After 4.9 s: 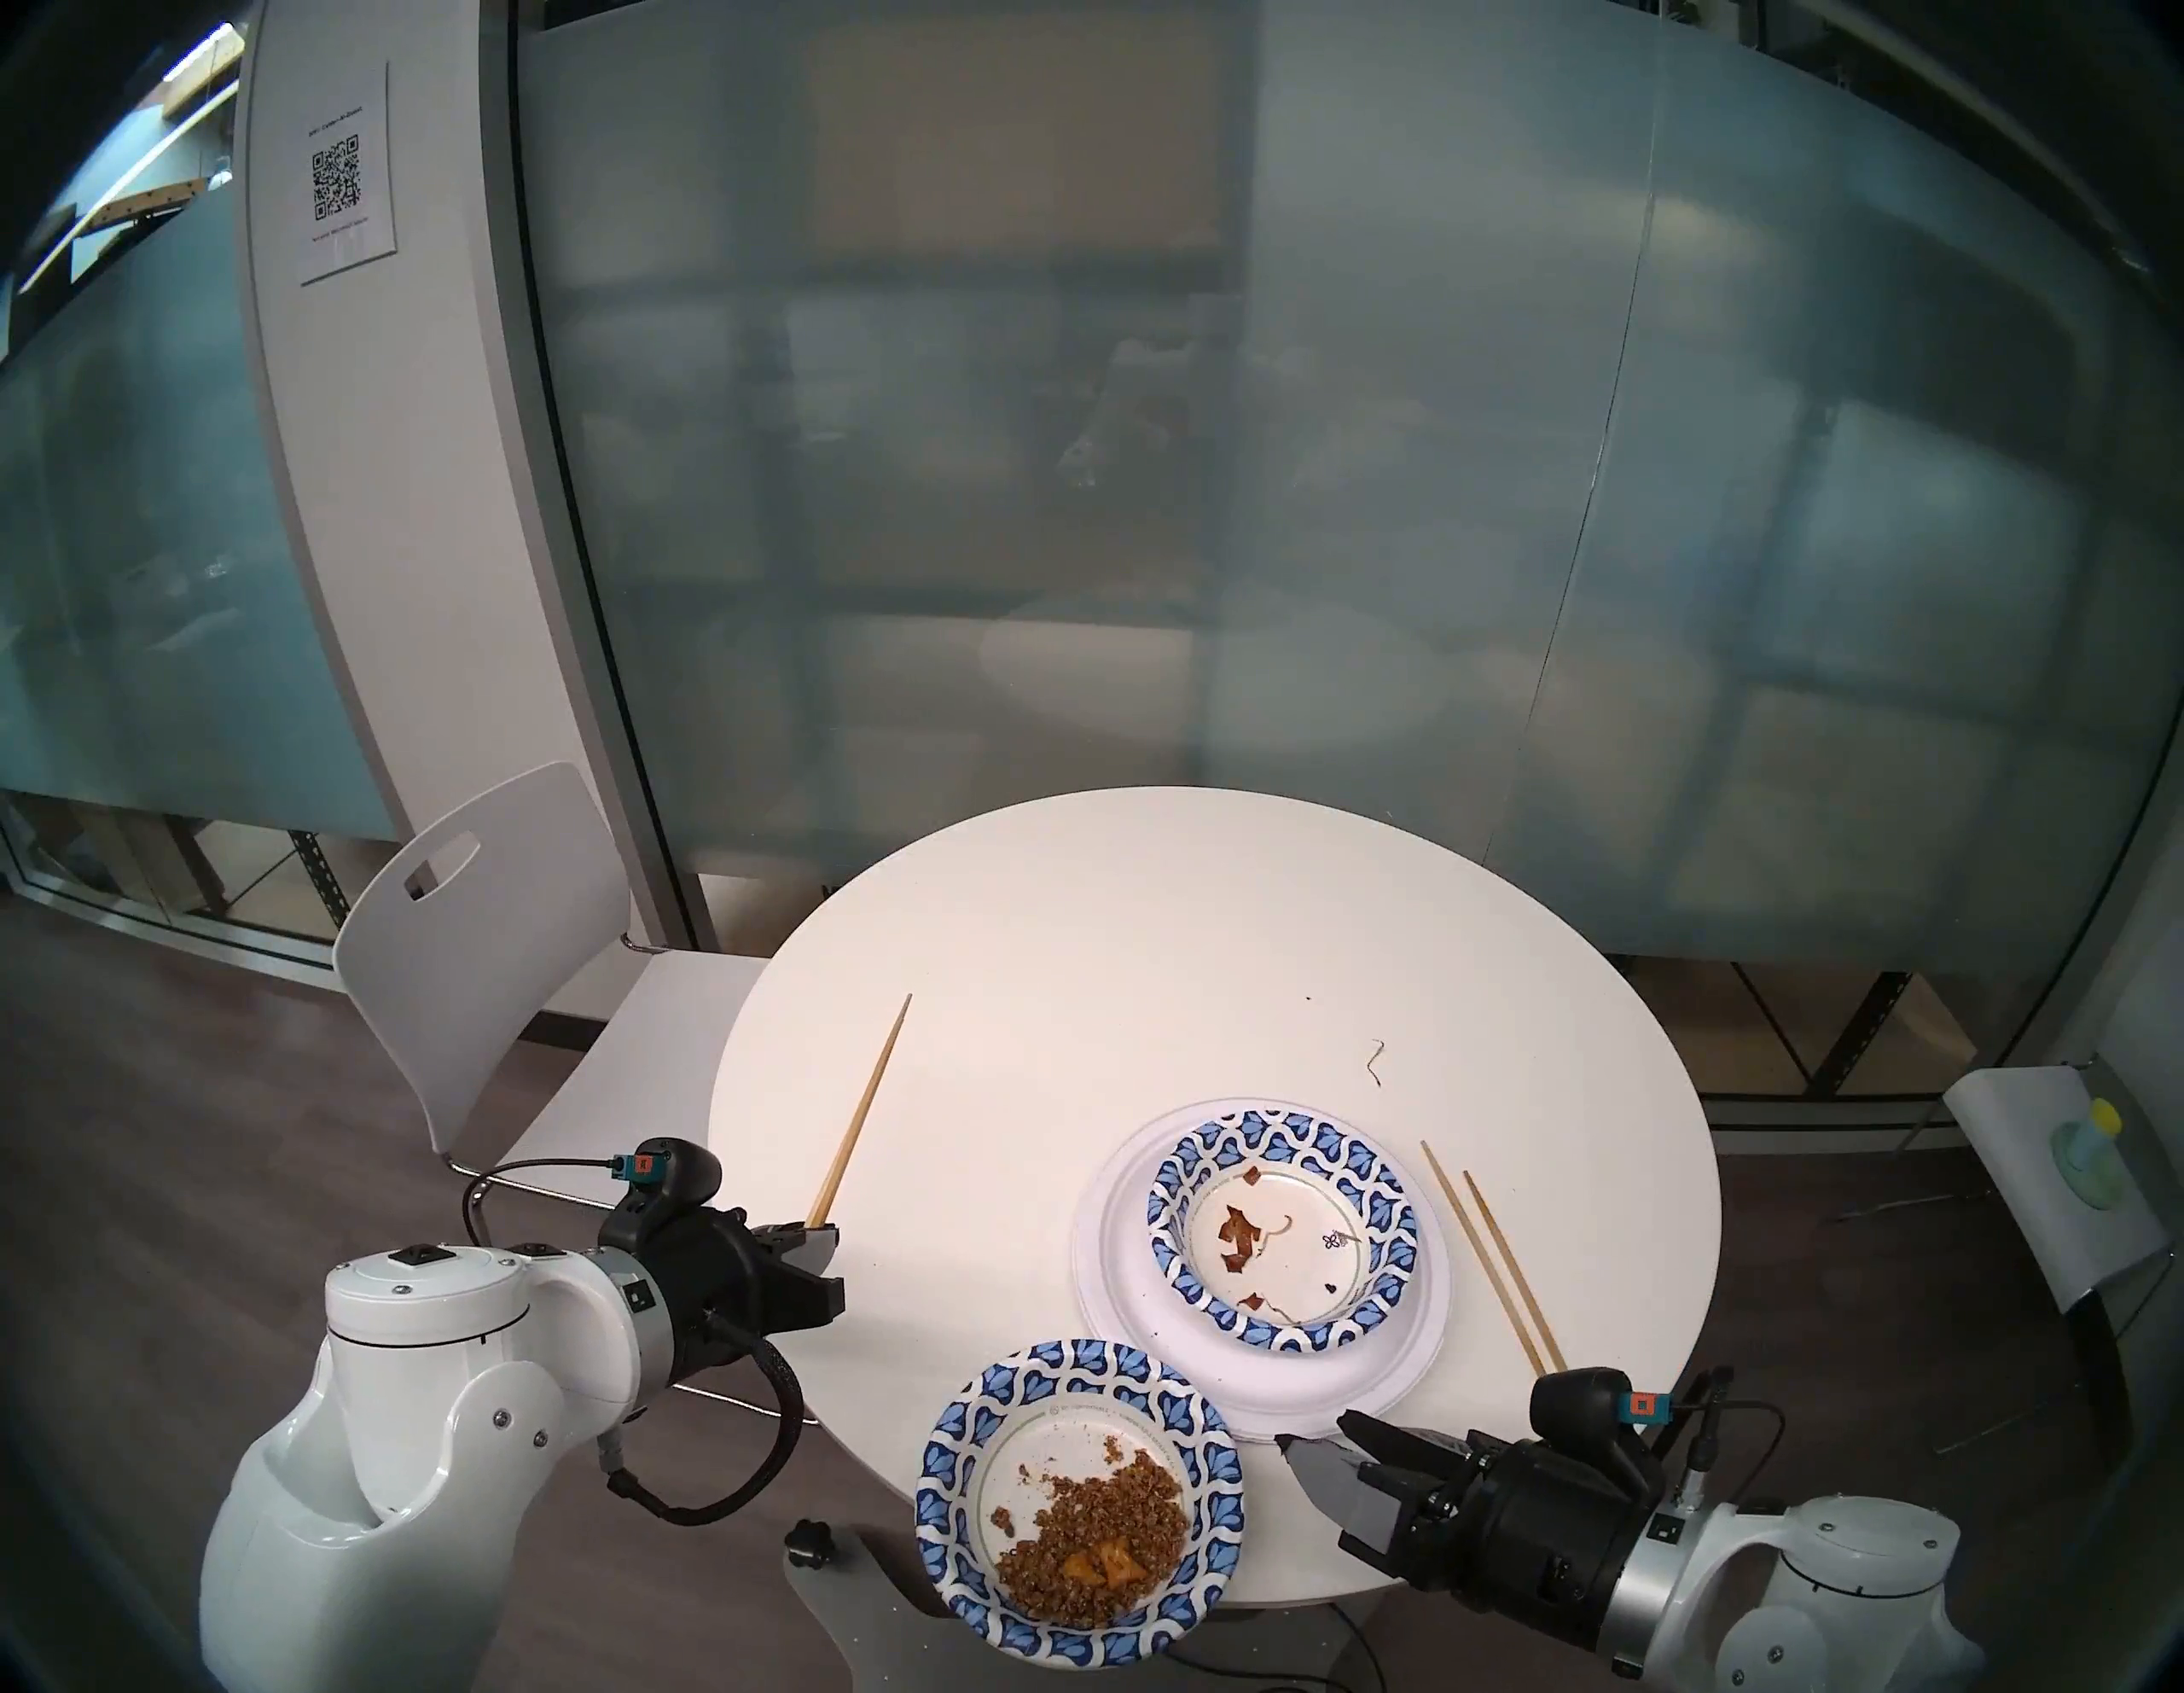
wooden chopstick: [857, 1113] [853, 1109] [851, 1107] [848, 1104] [845, 1102] [836, 1102] [830, 1101] [826, 1099] stops
robot's left gripper: [828, 1226]/[838, 1226] [821, 1221]/[831, 1221] [825, 1219]/[836, 1220] [819, 1214]/[830, 1215] [815, 1216]/[825, 1217] [808, 1215]/[818, 1216] [800, 1215]/[811, 1215] stops
robot's right gripper: [1346, 1421]/[1283, 1434] [1324, 1468]/[1265, 1480] [1330, 1441]/[1272, 1451] [1298, 1459]/[1224, 1475] [1280, 1490]/[1207, 1506] [1273, 1505]/[1198, 1519] [1258, 1486]/[1182, 1497] [1236, 1482]/[1160, 1493] [1225, 1488]/[1148, 1503] [1211, 1478]/[1133, 1494] [1204, 1475]/[1128, 1491]

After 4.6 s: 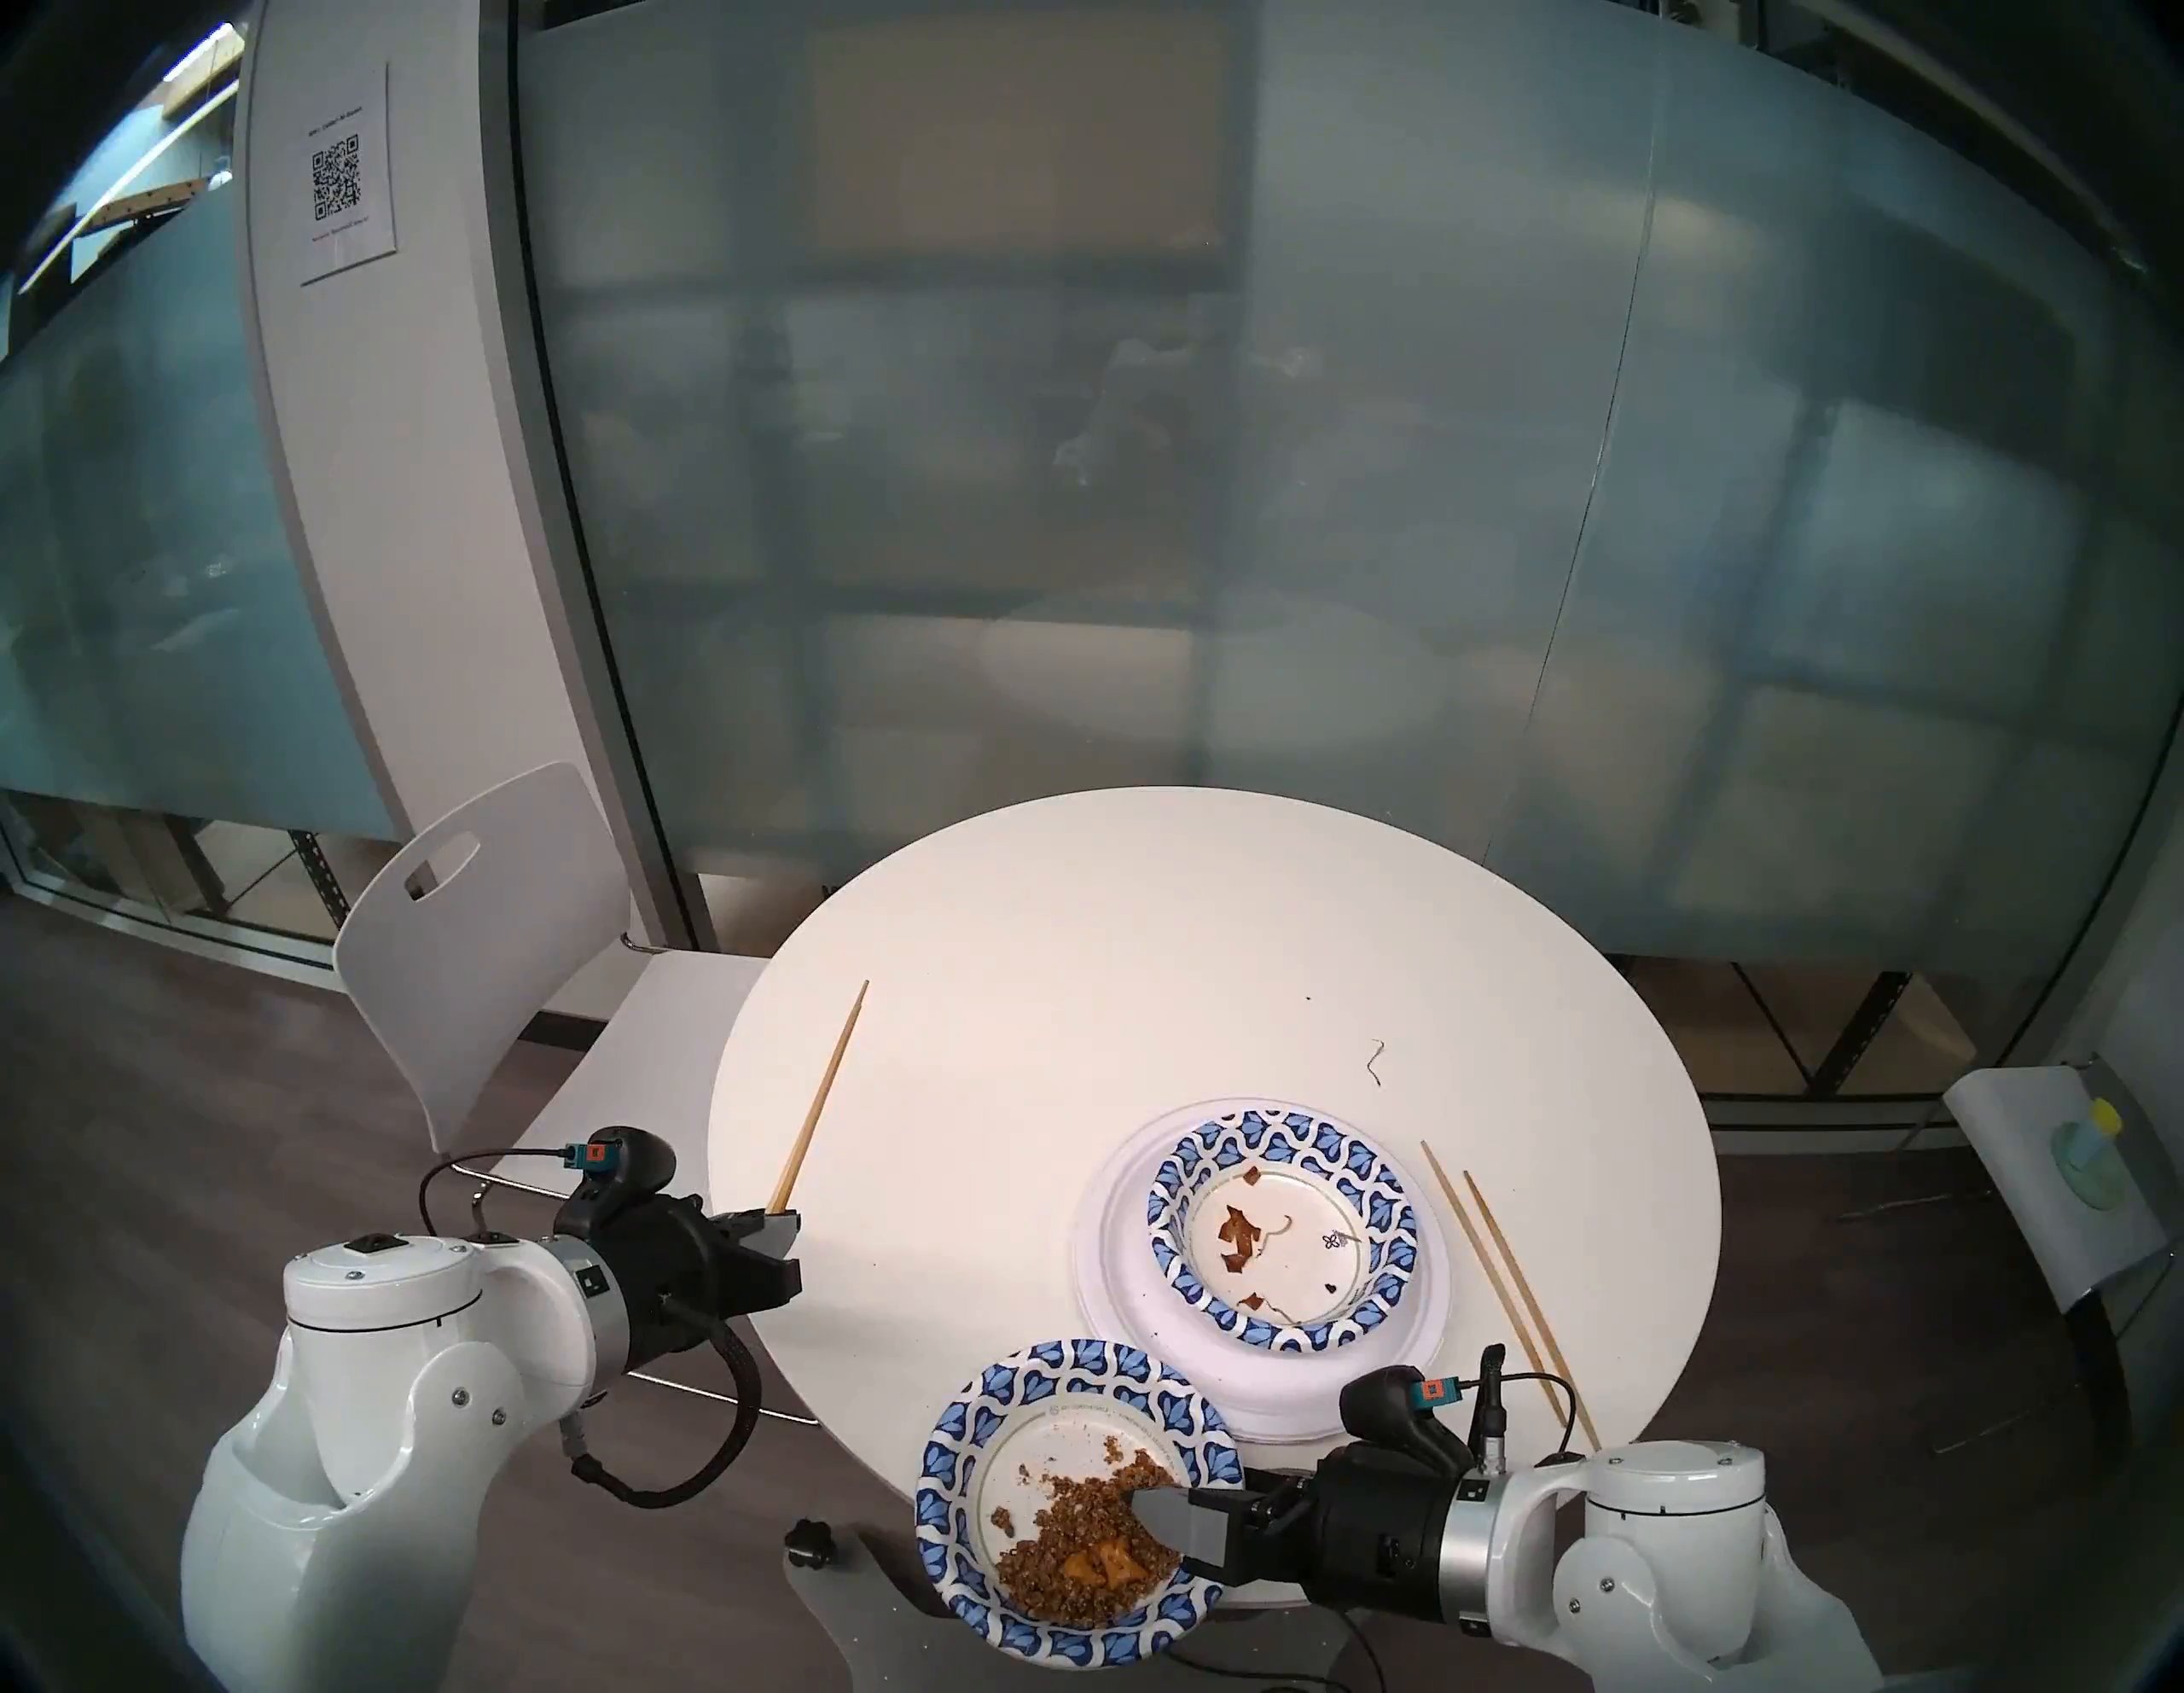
blue patterned bowl with food: [1078, 1502] [1063, 1509] [1048, 1516] [1058, 1483] [1067, 1450] [1115, 1408] [1188, 1359] [1261, 1310] [1302, 1262] [1310, 1214] [1306, 1182]
robot's right gripper: [1209, 1476]/[1131, 1492] [1198, 1477]/[1135, 1490] [1184, 1483]/[1151, 1490] [1188, 1475]/[1173, 1478] [1190, 1427]/[1187, 1427] [1202, 1356]/[1199, 1356] [1284, 1302]/[1282, 1301] [1375, 1279]/[1373, 1278] [1403, 1246]/[1401, 1246] [1412, 1212]/[1410, 1211] [1406, 1155]/[1404, 1154]

